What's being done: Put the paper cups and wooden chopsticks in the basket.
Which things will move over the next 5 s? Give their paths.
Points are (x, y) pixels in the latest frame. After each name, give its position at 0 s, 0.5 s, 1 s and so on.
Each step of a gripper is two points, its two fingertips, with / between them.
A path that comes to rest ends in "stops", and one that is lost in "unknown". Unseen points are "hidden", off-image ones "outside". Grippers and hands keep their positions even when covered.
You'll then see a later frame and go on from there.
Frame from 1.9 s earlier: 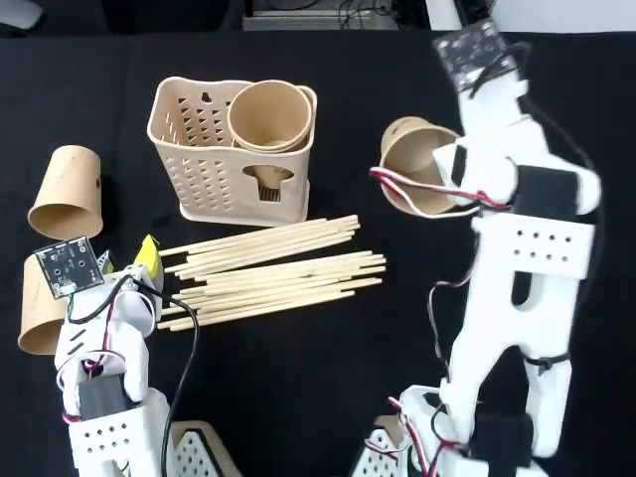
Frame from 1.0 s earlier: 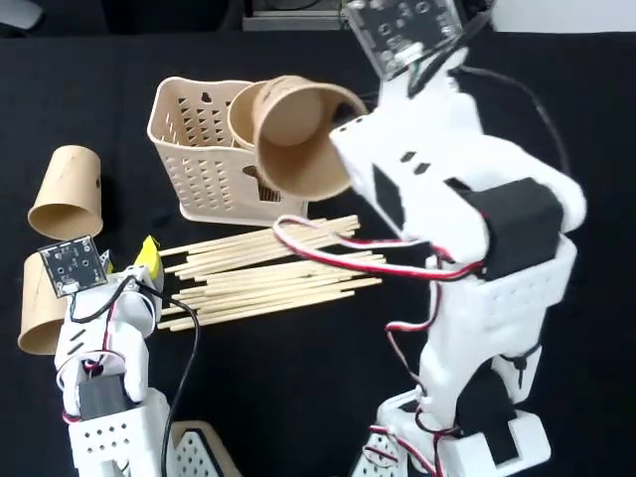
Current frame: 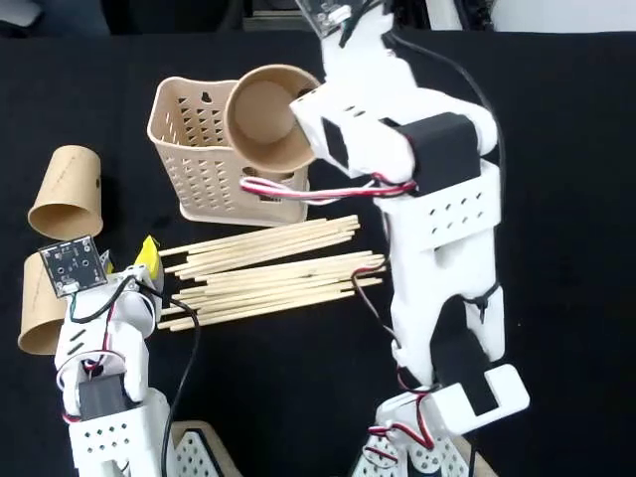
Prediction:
brown paper cup: (272, 118) (271, 111) (269, 103) (264, 112) (264, 118) stops
left gripper: (108, 250)/(150, 236) (108, 250)/(150, 236) (108, 250)/(150, 236) (102, 254)/(142, 236) (82, 263)/(120, 237) (66, 264)/(102, 232) (65, 236)/(105, 207) (56, 228)/(104, 202) (57, 208)/(101, 183) (60, 201)/(101, 177) (66, 187)/(86, 170)
right gripper: (301, 97)/(321, 90) (300, 96)/(320, 89) (299, 95)/(318, 87) (310, 122)/(342, 102) (347, 202)/(378, 181) (378, 269)/(407, 247) (385, 280)/(414, 256) (396, 273)/(421, 250) (377, 274)/(399, 250) (373, 273)/(394, 250) (373, 273)/(394, 249)

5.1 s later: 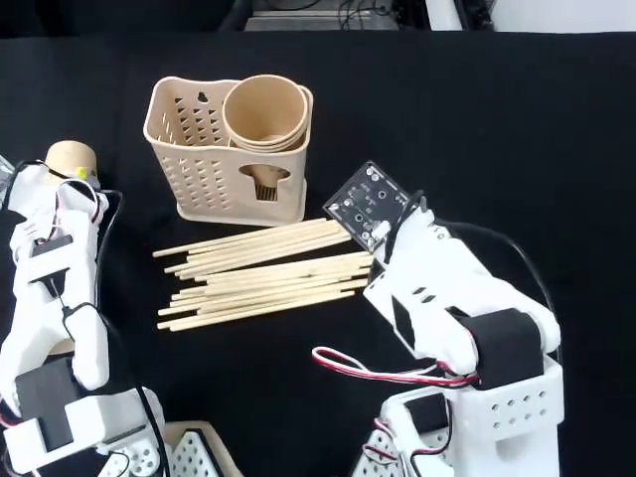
brown paper cup: (65, 188) (44, 195) (22, 125) (91, 58) (202, 76) (233, 106) (241, 103) stops
left gripper: (68, 184)/(82, 169) (54, 199)/(69, 187) (33, 143)/(52, 134) (103, 109)/(127, 103) (200, 113)/(221, 117) (223, 128)/(253, 144) (220, 118)/(267, 148) (167, 145)/(216, 165) (50, 220)/(96, 209) (47, 265)/(81, 246) (70, 273)/(99, 256)
right gripper: (373, 273)/(394, 249) (375, 276)/(396, 252) (449, 295)/(467, 278) (467, 322)/(483, 315) (452, 329)/(469, 323) (450, 328)/(467, 322) (450, 328)/(467, 322) (440, 280)/(456, 273) (414, 159)/(429, 150) (347, 85)/(361, 76) (299, 86)/(310, 76)

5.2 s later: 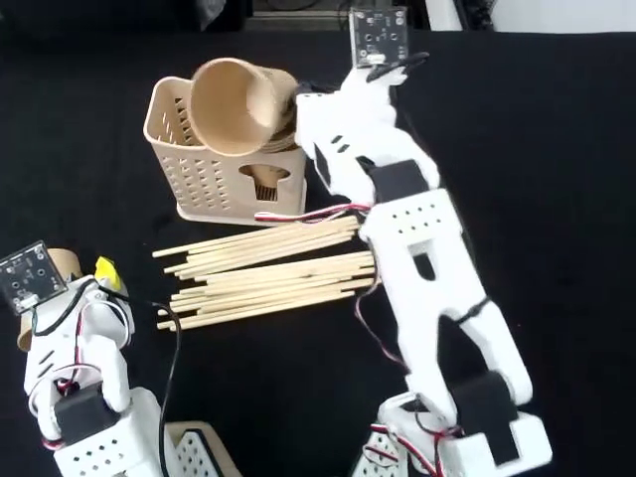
brown paper cup: (241, 105) (241, 104) (243, 104) (251, 107) (258, 114) stops
left gripper: (72, 274)/(100, 257) (72, 274)/(100, 257) (72, 274)/(100, 257) (72, 275)/(101, 258) (70, 279)/(96, 269) (43, 293)/(70, 279) (8, 311)/(43, 280) (6, 328)/(38, 301) (12, 333)/(46, 308) (30, 319)/(65, 297) (44, 310)/(69, 293)
right gripper: (292, 95)/(302, 84) (286, 92)/(297, 81) (287, 75)/(301, 65) (272, 67)/(285, 57) (291, 68)/(305, 59) (379, 105)/(396, 95) (431, 162)/(447, 151) (433, 185)/(449, 174) (432, 194)/(448, 183) stops

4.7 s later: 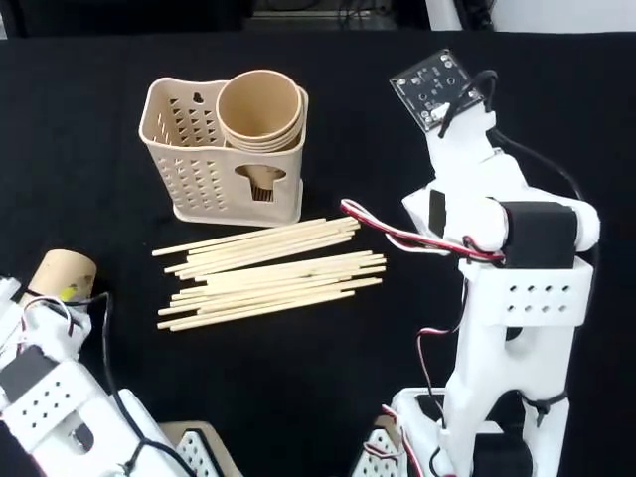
brown paper cup: (55, 299) (46, 298) hidden hidden hidden (141, 70) (221, 115) (219, 101) (217, 106) stops
left gripper: (39, 311)/(73, 290) (47, 309)/(67, 294) (29, 297)/(39, 284) (5, 282)/(7, 269) (25, 186)/(29, 181) (150, 113)/(174, 114) (218, 135)/(238, 144) (216, 119)/(262, 146) (211, 126)/(252, 155) (210, 132)/(247, 161) (210, 137)/(245, 165)
right gripper: (431, 195)/(447, 184) (431, 195)/(447, 184) (457, 228)/(473, 220) (489, 269)/(504, 264) (461, 301)/(476, 297) (439, 303)/(454, 299) (439, 303)/(454, 299) (439, 303)/(454, 299) (480, 242)/(496, 239) (470, 186)/(484, 180) (424, 133)/(436, 122)

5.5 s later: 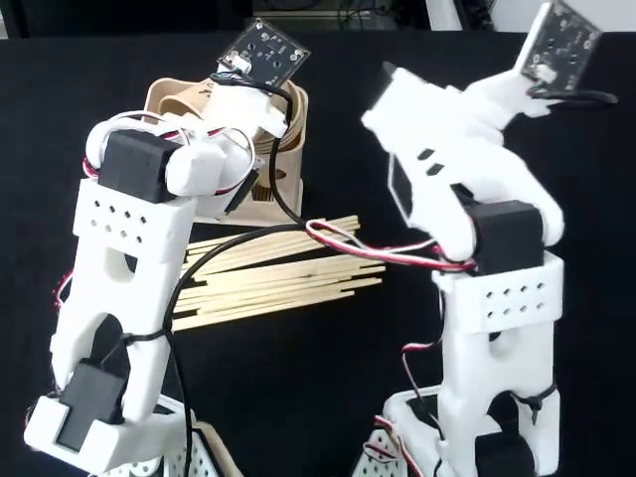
brown paper cup: (214, 111) (216, 110) (202, 98) (200, 82) (204, 75) (228, 95) (234, 92) (235, 93) stops
left gripper: (210, 142)/(242, 168) (207, 142)/(259, 181) (192, 129)/(238, 157) (190, 117)/(222, 135) (191, 109)/(210, 121) (197, 116)/(208, 134) (195, 116)/(202, 138) (194, 120)/(202, 153) (193, 123)/(202, 168) (187, 114)/(209, 160) (172, 84)/(225, 118)
right gripper: (379, 80)/(388, 64) (368, 68)/(377, 52) (347, 75)/(355, 58) (421, 145)/(430, 131) (475, 213)/(486, 202) (456, 261)/(466, 252) (454, 264)/(464, 255) stops

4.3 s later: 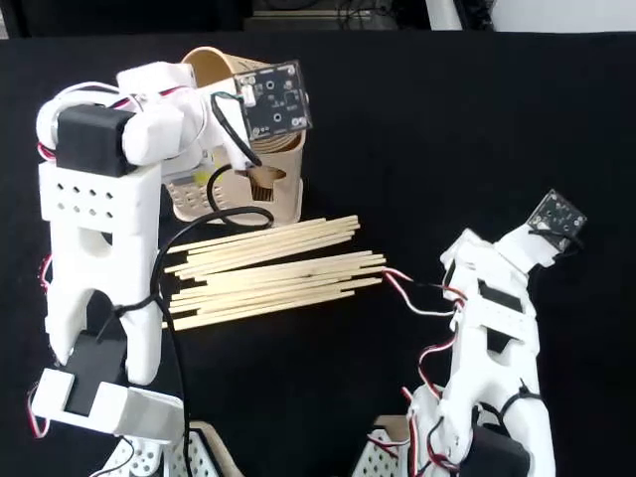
brown paper cup: (237, 95) (236, 97) (236, 97) (236, 97) (234, 90) (244, 85) (256, 100) (255, 108) stops
left gripper: (193, 125)/(203, 177) (178, 96)/(218, 135) (72, 111)/(120, 134) (55, 201)/(100, 202) (95, 263)/(133, 248) (102, 278)/(133, 256) (103, 279)/(134, 258) (124, 283)/(154, 268) (185, 277)/(208, 290) (261, 272)/(274, 317) (278, 265)/(289, 309)
right gripper: (451, 266)/(461, 257) (451, 266)/(461, 257) (439, 185)/(450, 176) (372, 85)/(384, 72) (301, 77)/(312, 61) (291, 96)/(301, 80) (339, 65)/(351, 49) (390, 170)/(405, 158) (430, 288)/(447, 281) (475, 328)/(491, 325) (506, 334)/(522, 335)

